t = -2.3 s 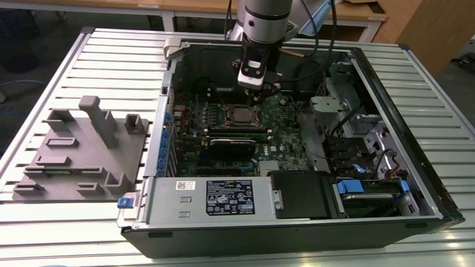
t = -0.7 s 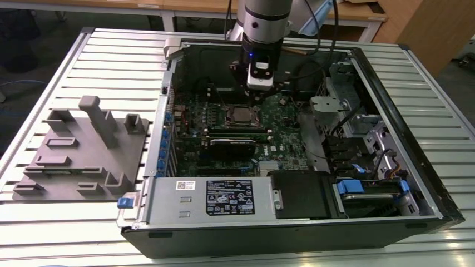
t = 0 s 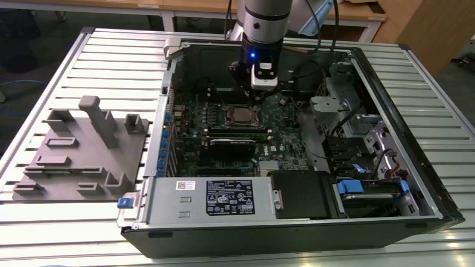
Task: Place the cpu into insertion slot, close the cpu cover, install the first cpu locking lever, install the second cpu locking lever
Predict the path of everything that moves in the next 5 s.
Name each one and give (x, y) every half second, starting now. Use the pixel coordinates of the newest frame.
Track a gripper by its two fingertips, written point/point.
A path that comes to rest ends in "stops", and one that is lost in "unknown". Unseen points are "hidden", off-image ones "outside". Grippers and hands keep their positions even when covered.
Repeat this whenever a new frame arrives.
gripper: (252, 106)/(252, 106) (252, 106)/(252, 106) (252, 106)/(252, 106) (252, 106)/(252, 106) (252, 106)/(252, 105) (252, 105)/(252, 105) (250, 106)/(250, 105) (245, 106)/(245, 106) (240, 106)/(240, 106) (236, 106)/(236, 106) (234, 107)/(234, 107)

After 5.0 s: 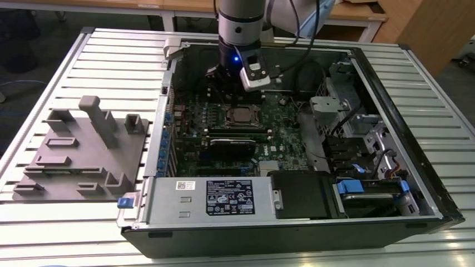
gripper: (234, 107)/(234, 107) (234, 108)/(234, 108) (234, 108)/(234, 108) (234, 108)/(234, 108) (233, 110)/(233, 110) (233, 111)/(233, 111) (232, 112)/(232, 112) (231, 114)/(231, 114) stops

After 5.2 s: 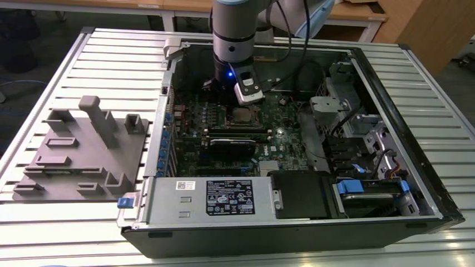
gripper: (230, 117)/(230, 117) (229, 117)/(229, 117) (229, 117)/(229, 117) (230, 117)/(229, 117) (230, 116)/(230, 115) (230, 113)/(230, 113) (230, 112)/(230, 112) (231, 112)/(230, 112) (234, 112)/(234, 112) (239, 113)/(239, 112) (241, 113)/(241, 113)

